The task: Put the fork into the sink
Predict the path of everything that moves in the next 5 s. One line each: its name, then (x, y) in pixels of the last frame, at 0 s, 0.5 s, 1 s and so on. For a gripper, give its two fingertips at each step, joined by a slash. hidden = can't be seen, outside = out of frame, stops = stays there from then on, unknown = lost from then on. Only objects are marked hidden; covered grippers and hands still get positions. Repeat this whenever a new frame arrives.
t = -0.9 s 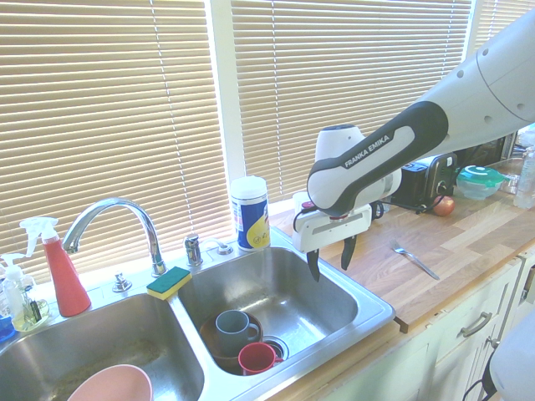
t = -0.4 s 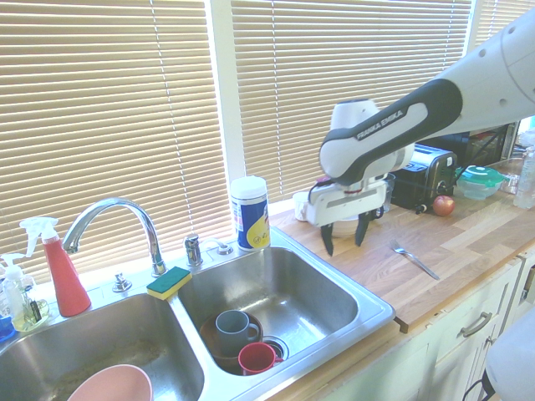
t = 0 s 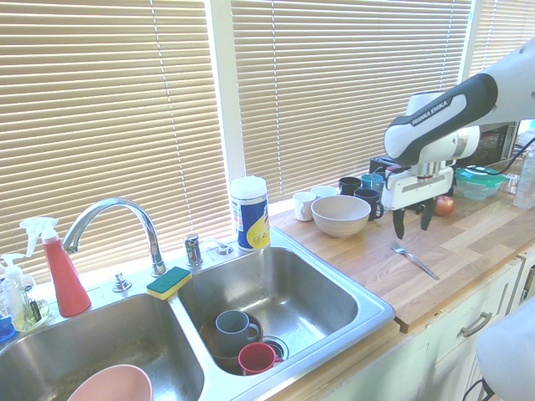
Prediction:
silver metal fork: (415, 260) (415, 260) (415, 260) (413, 260) (412, 260) (413, 257) (391, 222) (317, 248) (283, 289) (278, 328) (278, 342)
robot gripper: (400, 239)/(424, 230) (408, 255)/(431, 247) (399, 264)/(421, 256) (402, 262)/(416, 257) (404, 260)/(411, 258) (407, 256)/(410, 255) (384, 223)/(388, 222) (312, 247)/(316, 246) (277, 287)/(280, 285) (271, 326)/(275, 324) (273, 339)/(276, 337)

